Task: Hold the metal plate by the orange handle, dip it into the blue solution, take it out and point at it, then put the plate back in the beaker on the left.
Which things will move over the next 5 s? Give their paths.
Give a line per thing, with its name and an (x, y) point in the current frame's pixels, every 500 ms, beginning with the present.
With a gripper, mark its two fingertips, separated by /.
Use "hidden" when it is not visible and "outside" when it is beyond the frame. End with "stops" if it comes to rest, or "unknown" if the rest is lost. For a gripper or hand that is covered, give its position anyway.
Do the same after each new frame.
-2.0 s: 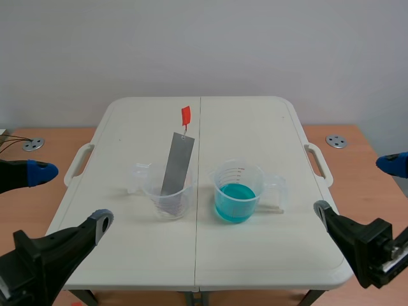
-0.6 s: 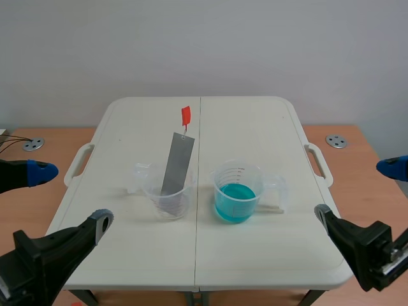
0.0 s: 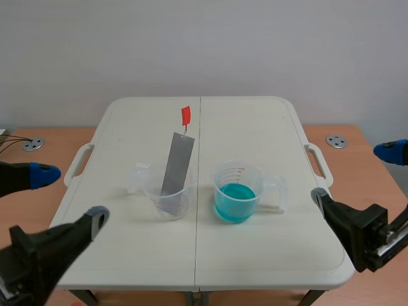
metal plate with orange handle: (177, 168) (177, 168) (177, 168) (177, 168) (177, 168) (177, 168) (177, 168) (177, 168) (173, 168) (167, 163) (164, 156)
robot's left gripper: (62, 181)/(103, 214) (75, 254)/(75, 254) outside outside outside outside outside outside outside outside outside
robot's right gripper: (326, 192)/(384, 154) (289, 177)/(344, 139) (245, 144)/(298, 115) (211, 129)/(260, 113) (177, 115)/(222, 107) (162, 109)/(205, 108) (147, 117)/(189, 119) (152, 116)/(186, 118) (164, 113)/(176, 114) (159, 114)/(160, 114) (151, 113)/(151, 113)

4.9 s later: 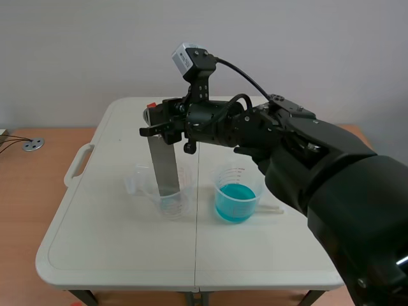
metal plate with orange handle: (163, 159) (166, 143) (170, 123) (192, 96) (240, 91) (251, 97) (254, 100) stops
robot's left gripper: outside outside outside outside outside outside (99, 163)/(99, 163) (181, 175)/(181, 175) (219, 164)/(219, 164) (212, 160)/(212, 160) (201, 155)/(201, 155)
robot's right gripper: (151, 114)/(152, 114) (155, 103)/(155, 103) (152, 65)/(153, 65) (177, 27)/(178, 27) (234, 23)/(234, 22) (251, 28)/(252, 27) (250, 35)/(251, 34) stops

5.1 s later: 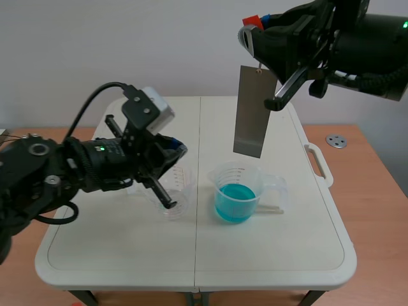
metal plate with orange handle: (254, 101) (254, 101) (249, 129) (245, 157) (238, 177) (238, 178) (238, 178) (238, 178) (238, 178) (238, 173) (236, 156)
robot's left gripper: (185, 152)/(185, 152) (35, 148)/(35, 148) outside outside outside outside stops
robot's right gripper: (250, 33)/(251, 33) (250, 33)/(250, 33) (242, 68)/(243, 67) (239, 106)/(239, 106) (233, 136)/(233, 136) (233, 137)/(234, 137) (233, 137)/(234, 137) (233, 137)/(234, 137) (233, 136)/(234, 136) (234, 134)/(235, 133) (233, 104)/(233, 104)

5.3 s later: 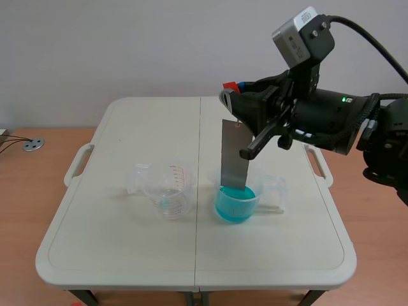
metal plate with orange handle: (235, 145) (235, 123) (240, 100) (244, 90) stops
robot's left gripper: outside outside outside outside (74, 141)/(74, 141) (180, 163)/(180, 163) (182, 151)/(182, 151) (183, 145)/(183, 145) (191, 146)/(191, 146) (118, 147)/(118, 147) outside
robot's right gripper: (228, 95)/(229, 95) (234, 64)/(235, 64) (237, 25)/(238, 24) (238, 18)/(239, 17) stops

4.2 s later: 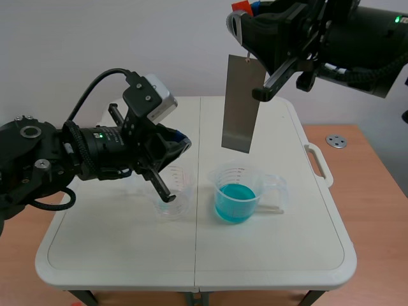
metal plate with orange handle: (242, 92) (242, 92) (242, 91) (234, 90) (206, 84) (174, 80) (154, 87) (148, 108) (149, 119) (152, 132) (154, 149)
robot's left gripper: (186, 146)/(186, 146) (58, 165)/(58, 165) outside outside outside outside outside stops
robot's right gripper: (238, 20)/(239, 19) (238, 20)/(239, 19) (238, 20)/(239, 19) (229, 16)/(230, 15) (193, 7)/(194, 7) outside (132, 13)/(132, 13) (121, 43)/(122, 42) (123, 54)/(123, 53) (132, 74)/(132, 73) (132, 100)/(132, 100)

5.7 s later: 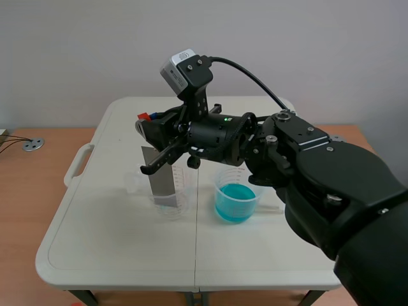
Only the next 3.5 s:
metal plate with orange handle: (160, 170) (164, 173) (164, 171) (167, 169) stops
robot's left gripper: outside outside outside outside outside outside outside outside/(32, 206)
robot's right gripper: (144, 125)/(144, 124) (147, 131)/(147, 131) (143, 134)/(153, 128) (148, 129)/(170, 116) (153, 119)/(197, 99) (202, 116)/(250, 89) (239, 162)/(293, 123) (262, 211)/(321, 166)

